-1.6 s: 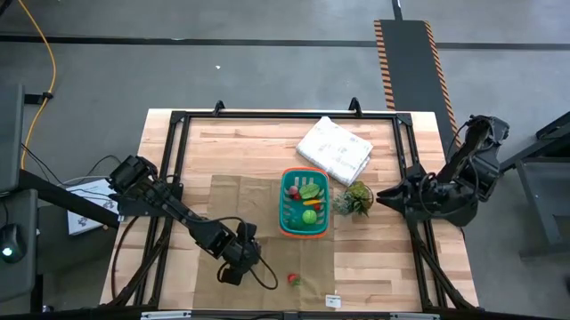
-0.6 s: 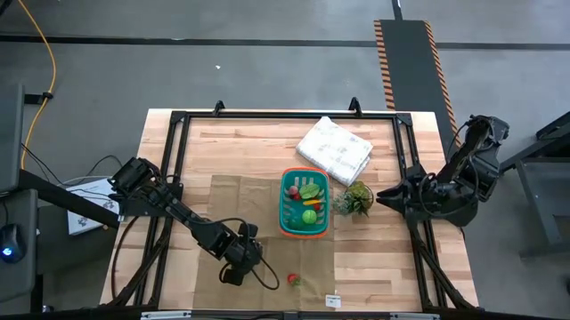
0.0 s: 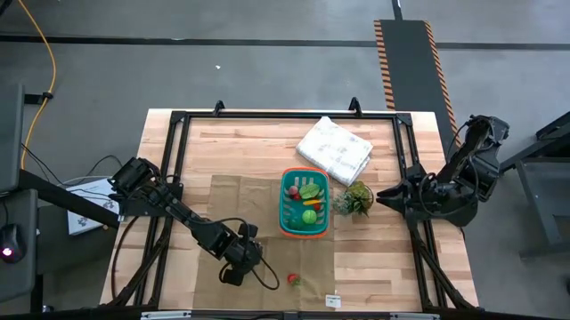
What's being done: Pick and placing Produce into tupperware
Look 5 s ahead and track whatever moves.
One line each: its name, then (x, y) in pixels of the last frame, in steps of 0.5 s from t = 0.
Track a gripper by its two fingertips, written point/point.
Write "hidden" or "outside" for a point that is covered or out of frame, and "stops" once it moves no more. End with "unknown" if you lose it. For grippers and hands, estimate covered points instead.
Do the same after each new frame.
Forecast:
dark green vegetable: hidden hidden hidden hidden (317, 212) (315, 195) (305, 188) hidden hidden hidden hidden
robot's left gripper: (254, 257)/(252, 263) (263, 261)/(261, 268) (282, 257)/(281, 264) (305, 242)/(305, 250) (317, 216)/(319, 224) (315, 196)/(317, 202) (303, 186)/(305, 192) (299, 190)/(300, 195) stops
robot's right gripper: (376, 200)/(377, 196) (376, 200)/(377, 196) (376, 200)/(377, 196) (376, 202)/(376, 197) (382, 198)/(381, 192) (388, 190)/(387, 184) (385, 174)/(386, 169) (383, 165)/(384, 161) (381, 165)/(382, 161) (376, 169)/(378, 165) (376, 169)/(377, 165)

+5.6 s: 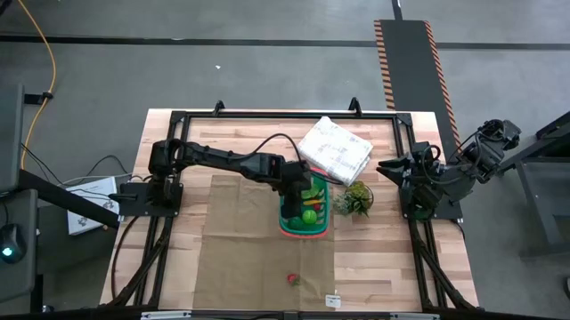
robot's left gripper: (300, 193)/(301, 203) (306, 192)/(306, 195) (277, 186)/(277, 186) (248, 174)/(248, 174) (204, 167)/(204, 167) (188, 188)/(188, 188) (182, 200)/(182, 200) (196, 220)/(196, 220) (201, 229)/(201, 229) stops
robot's right gripper: (376, 169)/(377, 165) (377, 187)/(378, 183) (357, 215)/(357, 210) (330, 226)/(330, 226) (305, 255)/(305, 255) (302, 274)/(302, 274) (288, 284)/(292, 278) (289, 280)/(294, 275) (298, 286)/(303, 280) stops

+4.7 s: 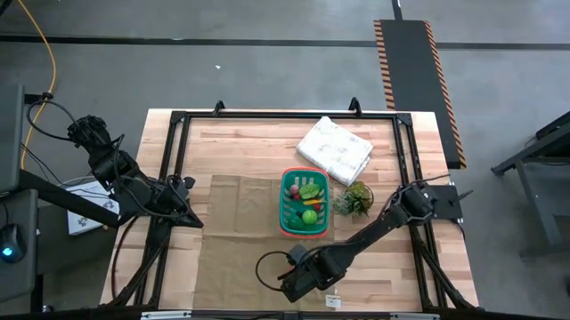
robot's right gripper: (298, 282)/(304, 277) (295, 284)/(300, 279) (300, 290)/(305, 284) (298, 283)/(302, 277) (296, 286)/(301, 280) (297, 285)/(299, 281) (297, 285)/(300, 282) (297, 287)/(299, 283) (296, 286)/(298, 282) (296, 285)/(296, 284) (294, 286)/(294, 286)

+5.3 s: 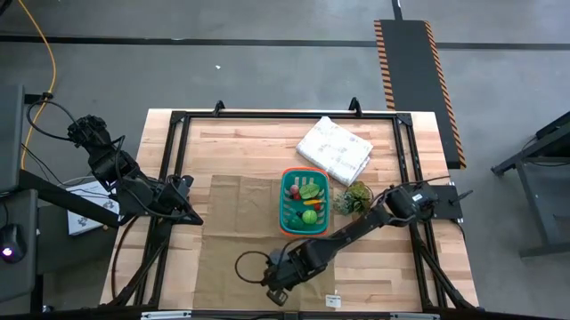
red strawberry: hidden (259, 252) (262, 231) hidden hidden hidden hidden hidden (316, 129) (321, 134) (321, 158)
robot's left gripper: (202, 224)/(202, 224) (202, 224)/(202, 224) (202, 224)/(202, 224) (202, 224)/(202, 224) (204, 222)/(204, 222) (205, 223)/(205, 223) (205, 222)/(205, 222) (205, 222)/(205, 222) (210, 211)/(210, 211) (216, 203)/(216, 203) (225, 210)/(225, 210)
robot's right gripper: (283, 284)/(283, 284) (265, 261)/(265, 261) (266, 238)/(266, 238) (288, 223)/(288, 223) (300, 213)/(300, 213) (300, 194)/(300, 194) (309, 166)/(309, 166) (312, 149)/(312, 149) (322, 132)/(322, 132) (326, 140)/(326, 140) (325, 161)/(325, 161)

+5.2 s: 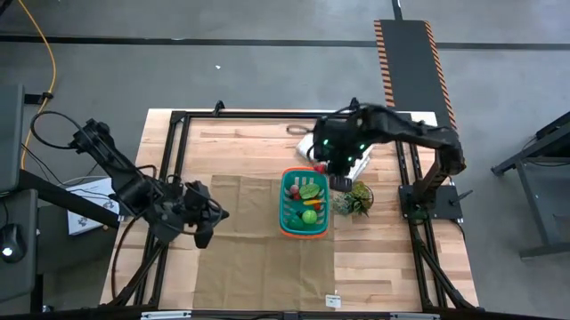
red strawberry: (321, 168) (314, 187) (307, 197) (302, 202) (300, 203) stops
robot's left gripper: (229, 215)/(229, 215) (231, 218)/(231, 218) (231, 218)/(231, 218) (231, 218)/(231, 218) (231, 218)/(231, 218) (231, 218)/(231, 218) (231, 218)/(231, 218) (231, 218)/(231, 218) (223, 196)/(223, 196) (222, 165)/(222, 165) (214, 138)/(214, 138)
robot's right gripper: (328, 172)/(328, 172) (323, 194)/(323, 194) (312, 203)/(312, 203) (308, 208)/(308, 208) (307, 208)/(307, 208) (304, 207)/(304, 207) (304, 205)/(304, 205) (304, 207)/(304, 203) (296, 194)/(296, 190) (314, 171)/(314, 171) (372, 137)/(372, 137)

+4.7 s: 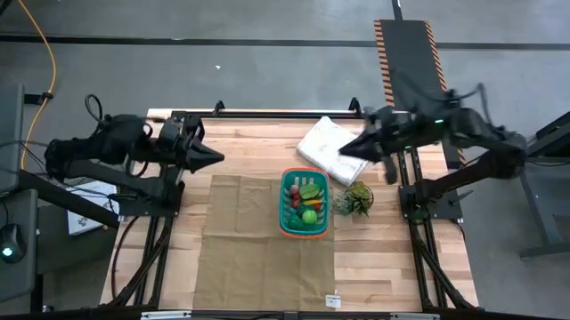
robot's left gripper: (225, 156)/(225, 156) (195, 136)/(195, 136) (210, 150)/(210, 150) (214, 159)/(214, 159) (216, 166)/(216, 166) (222, 170)/(222, 170) (223, 167)/(223, 167) (225, 168)/(225, 168) (227, 177)/(227, 177) (226, 182)/(226, 182) (227, 188)/(227, 188)
robot's right gripper: (336, 155)/(336, 155) (379, 136)/(379, 136) (378, 149)/(378, 149) (387, 156)/(387, 156) (382, 163)/(382, 163) (373, 169)/(373, 169) (372, 170)/(372, 170) (372, 172)/(372, 172) (370, 174)/(370, 174) (369, 174)/(369, 174) (359, 188)/(359, 188)

